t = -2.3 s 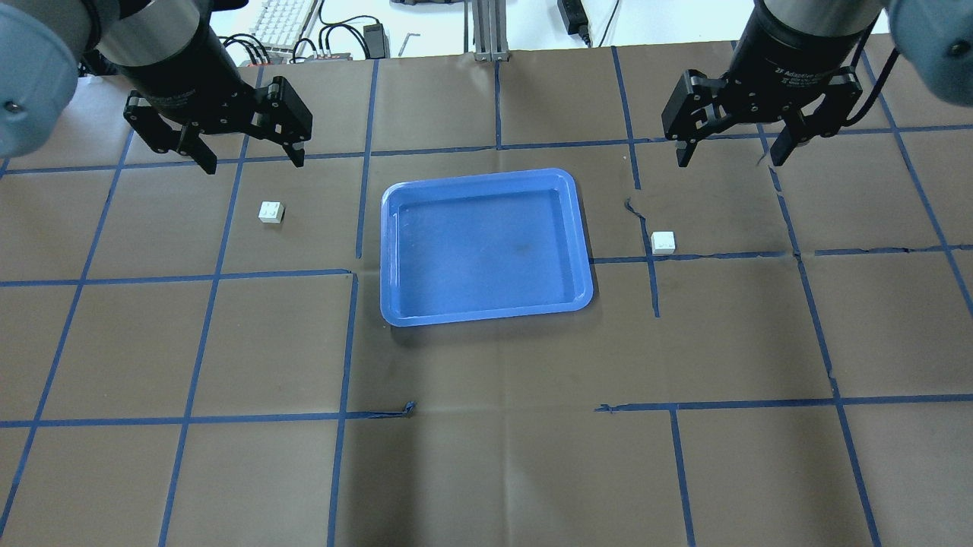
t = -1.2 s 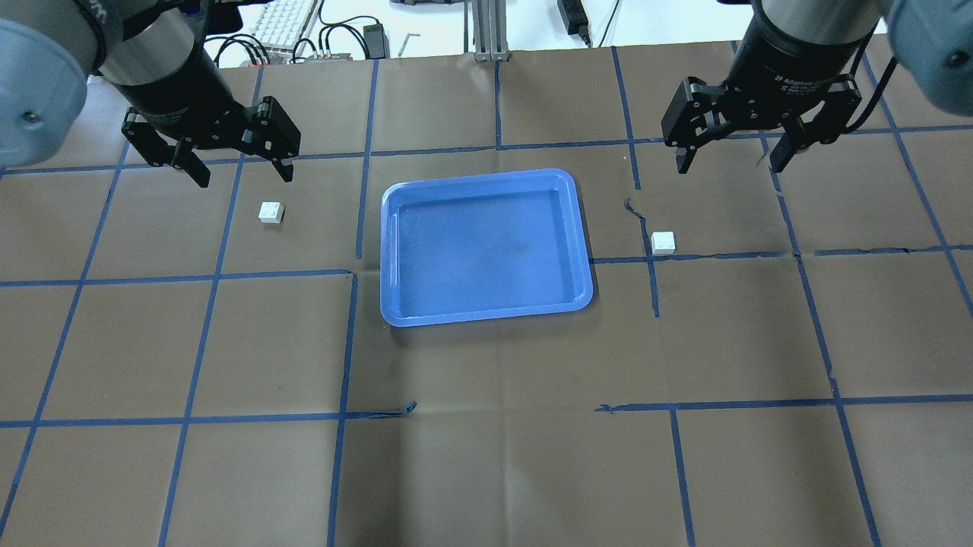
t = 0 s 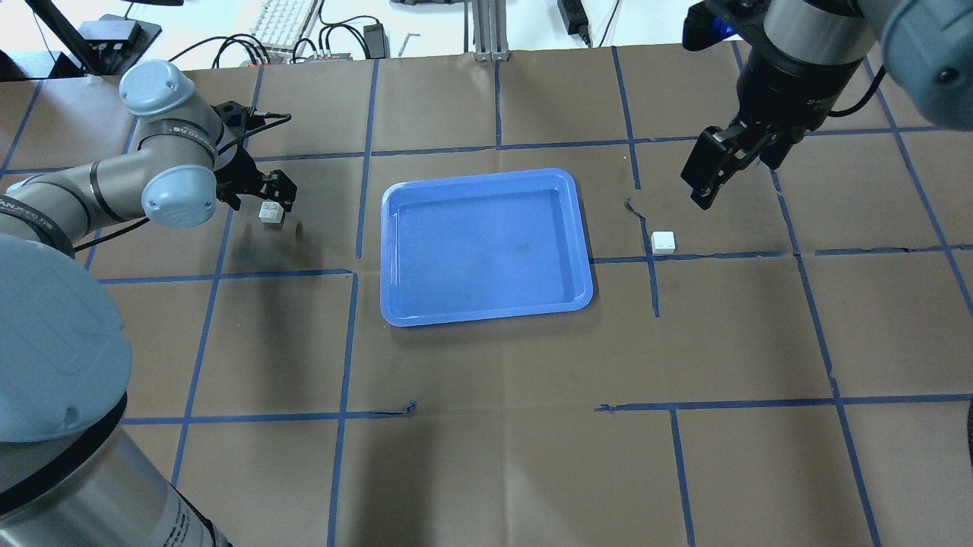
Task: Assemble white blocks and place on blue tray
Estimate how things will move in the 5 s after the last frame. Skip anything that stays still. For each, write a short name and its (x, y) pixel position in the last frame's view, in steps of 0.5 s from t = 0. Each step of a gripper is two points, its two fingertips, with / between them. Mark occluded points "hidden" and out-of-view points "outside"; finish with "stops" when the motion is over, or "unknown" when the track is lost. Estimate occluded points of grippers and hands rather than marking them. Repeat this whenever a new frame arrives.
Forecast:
white studded block: (271, 213) (271, 213) (311, 208) (353, 203) hidden hidden hidden hidden hidden hidden (471, 267)
robot's left gripper: (241, 204)/(288, 205) (251, 211)/(291, 213) (263, 207)/(281, 208) (320, 189)/(337, 196) (418, 208)/(427, 224) (449, 239)/(451, 257) (466, 241)/(467, 260) (473, 248)/(474, 266) (473, 255)/(474, 274) (470, 238)/(473, 278) (447, 214)/(453, 261)
robot's right gripper: (702, 202)/(764, 166) (755, 206)/(764, 145) (791, 201)/(772, 141) (755, 217)/(738, 164) (714, 243)/(704, 193) (692, 267)/(685, 218) (680, 267)/(675, 219) (674, 265)/(670, 218) (670, 266)/(666, 223) (667, 256)/(665, 231) (669, 243)/(667, 225)

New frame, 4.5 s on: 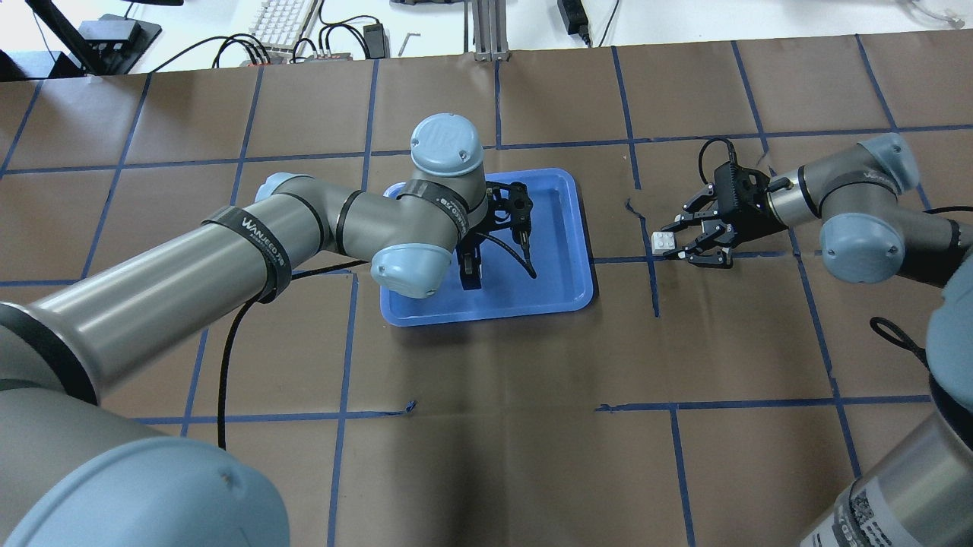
white studded block: (663, 242) (664, 233) (636, 221) (606, 210) (539, 219) (510, 241) (499, 255) (493, 266) stops
robot's left gripper: (470, 237)/(473, 278) (445, 213)/(452, 261) (358, 198)/(379, 248) (307, 188)/(365, 220) (275, 173)/(352, 182) (262, 167)/(343, 166) (251, 168)/(333, 160) stops
robot's right gripper: (667, 256)/(665, 231) (669, 242)/(667, 224) (678, 211)/(677, 192) (618, 217)/(616, 197) (541, 228)/(540, 208) (509, 251)/(510, 232) (503, 268)/(504, 249) (496, 275)/(497, 256) stops

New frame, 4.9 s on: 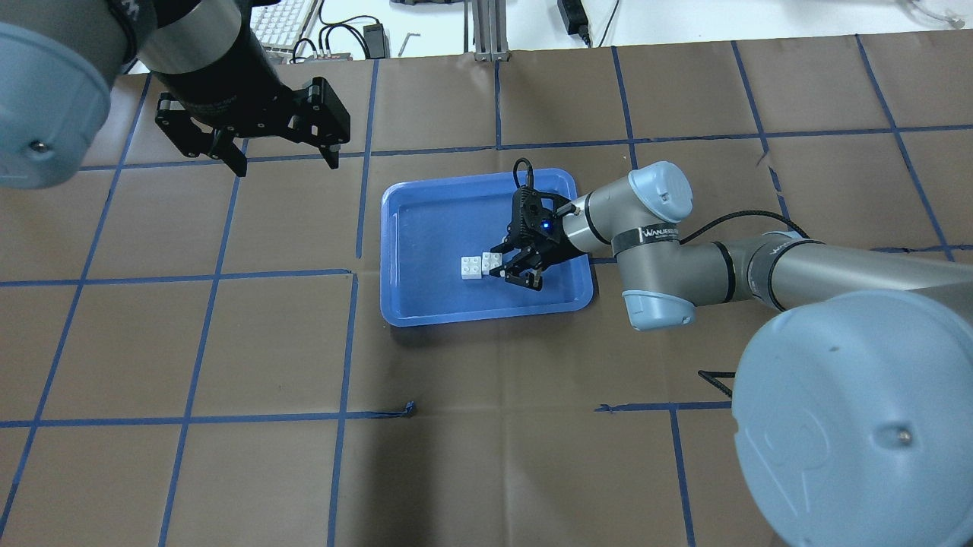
robot's right gripper: (494, 272)/(496, 253) (494, 273)/(496, 255) (494, 274)/(496, 256) (495, 275)/(496, 255) (495, 279)/(498, 248) (492, 279)/(494, 247) (488, 280)/(490, 250) (487, 276)/(490, 237) (499, 231)/(509, 183) (555, 198)/(575, 151) (629, 178)/(675, 140)

